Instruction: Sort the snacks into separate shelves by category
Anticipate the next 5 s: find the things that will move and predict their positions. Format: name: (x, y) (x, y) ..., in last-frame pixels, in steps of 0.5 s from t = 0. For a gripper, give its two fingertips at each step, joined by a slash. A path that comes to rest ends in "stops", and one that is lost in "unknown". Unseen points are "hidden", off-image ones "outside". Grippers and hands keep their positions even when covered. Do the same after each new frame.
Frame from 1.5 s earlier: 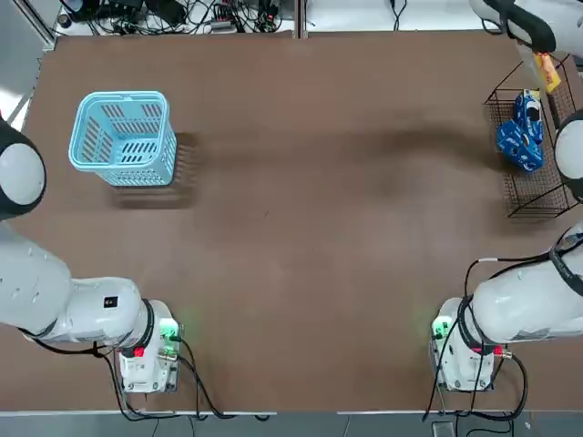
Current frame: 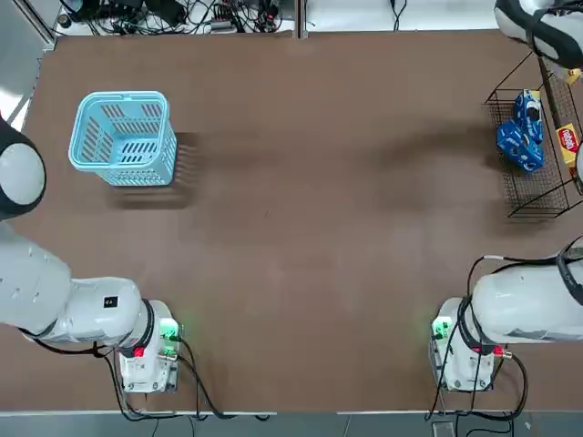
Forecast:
yellow wafer snack pack: (567, 64) (567, 69) (567, 73) (567, 76) (565, 78) (560, 80) (554, 81) stops
right gripper: (559, 78)/(578, 69) (558, 82)/(578, 74) (557, 86)/(578, 78) (556, 89)/(578, 80) (553, 90)/(578, 81) (549, 83)/(577, 77) (540, 72)/(572, 68) (519, 57)/(552, 54) (491, 48)/(525, 46) (479, 34)/(514, 28) (478, 27)/(513, 20)

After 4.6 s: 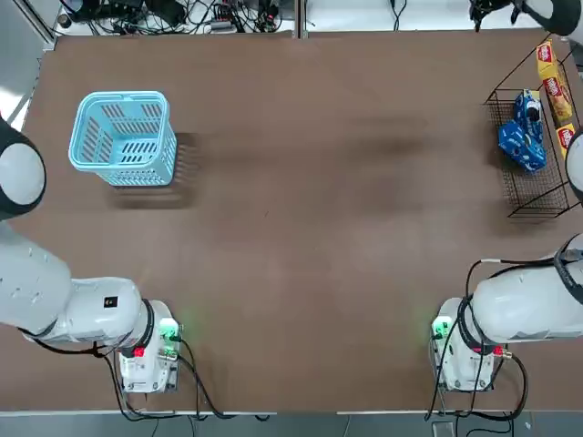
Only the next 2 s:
right gripper: (477, 31)/(513, 24) (479, 26)/(513, 18) (485, 12)/(518, 7) (484, 5)/(519, 0) (480, 5)/(516, 1)

